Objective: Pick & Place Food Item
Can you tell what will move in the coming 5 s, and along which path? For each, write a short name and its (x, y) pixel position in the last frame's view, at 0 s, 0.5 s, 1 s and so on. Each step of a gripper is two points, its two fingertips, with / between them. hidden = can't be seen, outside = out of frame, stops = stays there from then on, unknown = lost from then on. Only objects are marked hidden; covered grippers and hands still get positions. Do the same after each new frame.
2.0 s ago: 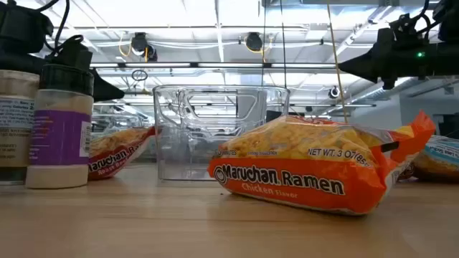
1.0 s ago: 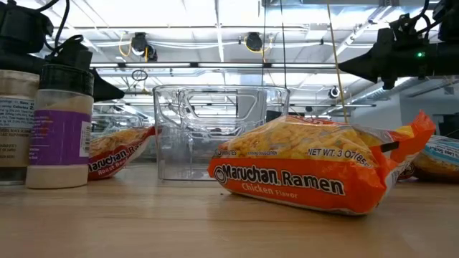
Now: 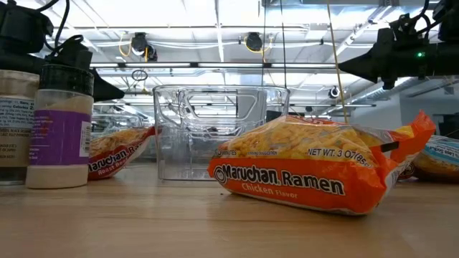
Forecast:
robot's left gripper: (127, 95)/(128, 94) (127, 95)/(128, 94) (127, 95)/(128, 93) (127, 94)/(128, 92) (127, 45)/(126, 41) (149, 3)/(149, 0) outside outside outside stops
robot's right gripper: (339, 71)/(339, 72) (336, 56)/(336, 57) (307, 23)/(306, 25) (266, 12)/(266, 14) (266, 4)/(266, 7) outside outside outside outside outside outside/(230, 12)

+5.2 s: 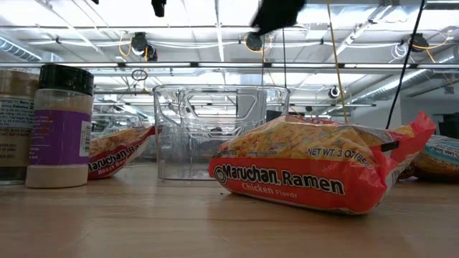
robot's left gripper: outside outside outside outside outside outside outside outside outside outside (193, 2)/outside
robot's right gripper: (254, 31)/(260, 39) (340, 74)/(353, 73) (345, 117)/(362, 115) (342, 149)/(361, 148) (341, 159)/(360, 159) (343, 165)/(362, 165) (346, 166)/(362, 166) (349, 172)/(360, 172) (351, 171)/(352, 171) (348, 154)/(349, 154) (347, 132)/(348, 132)

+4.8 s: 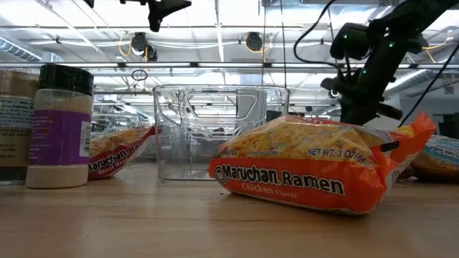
dark green utensil: hidden (340, 122) (295, 78) (250, 33) (201, 70) (206, 159) stops
robot's left gripper: (193, 2)/outside (193, 2)/outside (196, 8)/outside (226, 3)/outside outside outside outside (205, 3)/outside outside outside outside
robot's right gripper: (341, 134)/(341, 135) (329, 120)/(329, 121) (283, 55)/(283, 55) (236, 10)/(236, 11) (227, 15)/(227, 15) (228, 16)/(228, 16) (227, 15)/(228, 17) (225, 16)/(233, 28) (230, 19)/(238, 29) (300, 28)/(307, 35) (346, 91)/(359, 90)

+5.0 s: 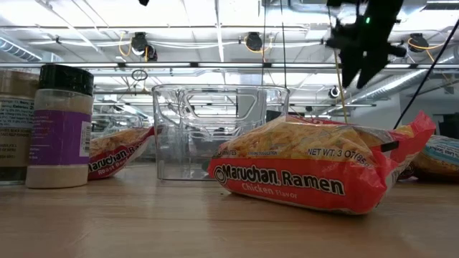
iridescent spoon: hidden hidden hidden hidden hidden hidden hidden hidden (309, 71) (284, 47) (263, 43)
robot's left gripper: outside outside outside outside outside outside outside outside outside (220, 11)/outside (252, 31)/(252, 12)
robot's right gripper: (346, 91)/(359, 90) (349, 139)/(364, 137) (355, 156)/(369, 155) (361, 167)/(374, 167) (363, 170)/(371, 170) (367, 171)/(367, 171) (360, 161)/(360, 161) (347, 134)/(347, 134) (313, 80)/(313, 80) (281, 41)/(281, 41) (261, 45)/(261, 45)

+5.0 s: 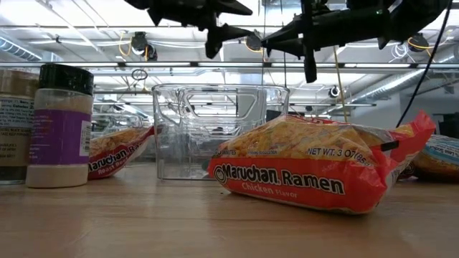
iridescent spoon: (263, 43) (260, 37) (259, 38) (259, 41) (252, 46) (233, 54) (207, 65) (210, 95) (213, 113) (217, 122) (229, 136)
robot's left gripper: (252, 31)/(252, 12) (260, 37)/(263, 21) (261, 35)/(263, 21) (263, 27)/(263, 24) (263, 25)/(263, 25) (229, 31)/(229, 31) (214, 66)/(214, 65) (218, 97)/(218, 97) (216, 116)/(217, 115) (232, 117)/(232, 117) (233, 137)/(234, 136)
robot's right gripper: (261, 45)/(261, 45) (255, 33)/(255, 33) (254, 34)/(254, 34) (254, 37)/(254, 37) (253, 24)/(254, 35) outside/(267, 16) outside/(283, 9) (279, 2)/(276, 27) (282, 27)/(281, 50) (282, 31)/(282, 53) (283, 32)/(282, 53)

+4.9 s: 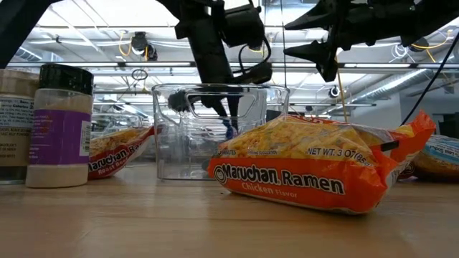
iridescent spoon: (230, 133) (226, 148) (226, 150) hidden hidden hidden hidden hidden hidden hidden hidden
robot's left gripper: (235, 133)/(235, 133) (228, 148)/(229, 148) (228, 150)/(229, 149) (231, 149)/(240, 146) (244, 131)/(258, 124) (240, 46)/(249, 34) outside (151, 53)/(151, 45) (141, 90)/(136, 82) (140, 119)/(132, 111) (139, 128)/(130, 120)
robot's right gripper: (282, 31)/(282, 53) (283, 34)/(283, 55) (283, 34)/(283, 55) (283, 35)/(283, 56) (283, 35)/(283, 56) (283, 35)/(283, 56) (283, 35)/(283, 55) (282, 38)/(282, 57) (279, 42)/(281, 60) (280, 45)/(282, 64) (281, 56)/(283, 73)

